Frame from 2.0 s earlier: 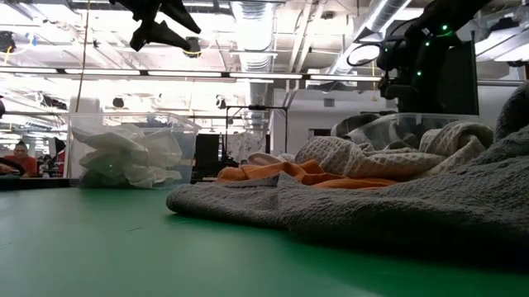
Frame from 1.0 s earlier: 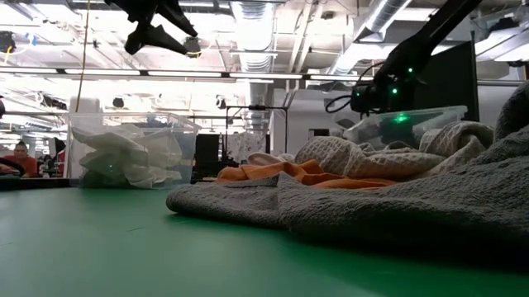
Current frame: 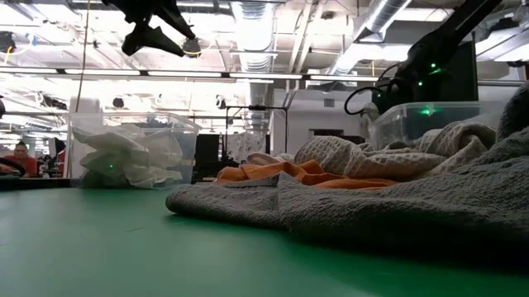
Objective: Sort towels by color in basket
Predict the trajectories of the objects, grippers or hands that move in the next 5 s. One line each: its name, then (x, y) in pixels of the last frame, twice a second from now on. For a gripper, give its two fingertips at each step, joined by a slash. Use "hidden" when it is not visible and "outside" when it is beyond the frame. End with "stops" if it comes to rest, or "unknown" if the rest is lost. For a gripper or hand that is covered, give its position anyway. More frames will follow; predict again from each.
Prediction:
gray and white checked towel: (405, 140) (401, 134) (399, 133) (401, 133) (405, 133) (416, 135) (427, 136) (434, 136) stops
robot's right gripper: (431, 201)/(431, 200) (427, 160)/(428, 159) (388, 106)/(389, 105) (362, 139)/(363, 133) (364, 111)/(364, 111) (429, 117)/(429, 117) (431, 169)/(431, 169) (424, 147)/(425, 148) (422, 112)/(426, 115) (356, 67)/(357, 75) (333, 50)/(332, 63)

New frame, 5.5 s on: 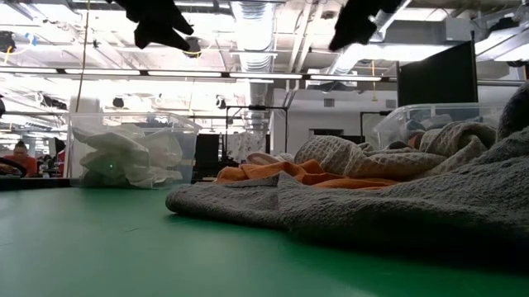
dark gray towel: (397, 202) (397, 204) (397, 205) (397, 206) (390, 151) (392, 56) (415, 41) (431, 50) (450, 51) (450, 55) (459, 35)
beige waffle towel: (405, 161) (405, 161) (405, 161) (405, 161) (412, 164) (423, 166) stops
robot's left gripper: (189, 50)/(192, 37) (193, 25)/(196, 2) outside outside outside outside outside outside outside outside outside
robot's right gripper: (334, 46)/(329, 64) (460, 72)/(435, 92) outside outside/(517, 204) (445, 101)/(443, 102) outside outside outside outside outside outside

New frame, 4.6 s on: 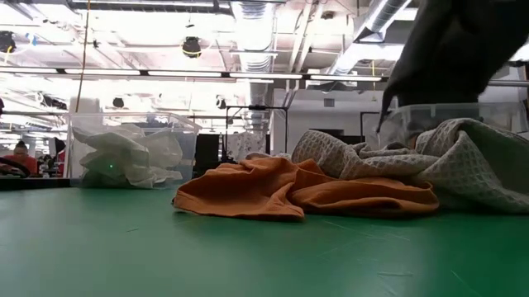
dark gray towel: (450, 56) (462, 39) (472, 59) (451, 66) (433, 73) (448, 98) (440, 107) (440, 112) (435, 116) (434, 112) (444, 113)
clear plastic bin: (441, 143) (441, 143) (443, 143) (442, 143) (441, 143) (440, 143) (439, 142) (437, 141) (429, 144) (432, 143) (441, 144)
robot's right gripper: outside outside (473, 9)/(473, 10) (437, 25)/(438, 26) (401, 36)/(402, 37) (425, 96)/(426, 96) (410, 139)/(409, 138) (409, 172)/(409, 172) (403, 170)/(403, 169) (404, 157)/(404, 156) (418, 156)/(418, 155)

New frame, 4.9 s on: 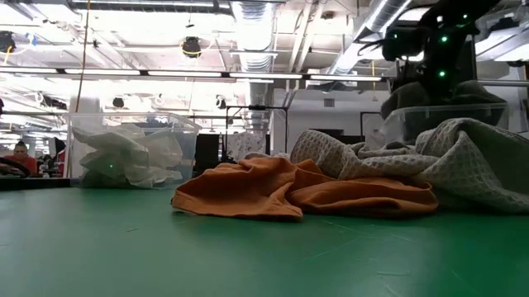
dark gray towel: (444, 111) (445, 118) (445, 125) (445, 119) (445, 116) (445, 118) (446, 122) stops
robot's right gripper: (418, 149)/(418, 149) (416, 174)/(416, 174) (421, 188)/(423, 187) (408, 123)/(414, 125) (383, 108)/(387, 110) (402, 123)/(403, 122) (448, 111)/(448, 111) (437, 166)/(437, 166) (428, 180)/(428, 179) (432, 137)/(435, 138) (463, 108)/(459, 111)

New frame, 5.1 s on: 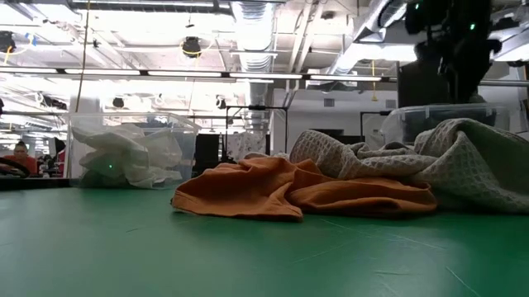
robot's left gripper: outside outside outside outside outside outside outside (201, 61)/(205, 43) (210, 86)/(221, 62) (185, 30)/(194, 6) (171, 29)/(178, 12)
robot's right gripper: (460, 118)/(455, 120) (444, 181)/(443, 181) (435, 146)/(435, 148) (452, 110)/(454, 114) (465, 83)/(466, 89) (445, 55)/(433, 72) (444, 111)/(416, 119) (463, 87)/(453, 95) (392, 30)/(384, 53) (271, 114)/(281, 126) (215, 153)/(227, 157)

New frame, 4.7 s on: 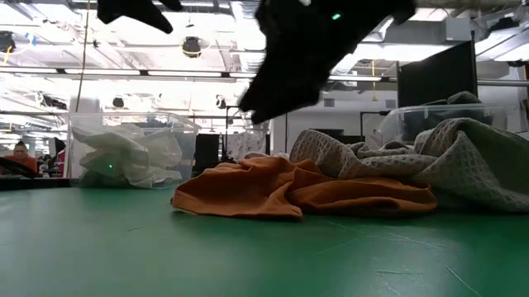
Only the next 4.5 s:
orange towel: (299, 191) (302, 194) (335, 179) (368, 135) (401, 91) (433, 59) (460, 72) (465, 82) (431, 64) (424, 59)
robot's left gripper: (172, 31)/(180, 13) (168, 26)/(174, 7) (167, 2)/outside outside outside outside outside stops
robot's right gripper: (236, 121)/(249, 133) (231, 205)/(239, 201) (274, 170)/(275, 170) outside outside outside (457, 31)/(457, 31) (472, 76)/(472, 76) (401, 30)/(401, 31) (405, 11)/(405, 12)

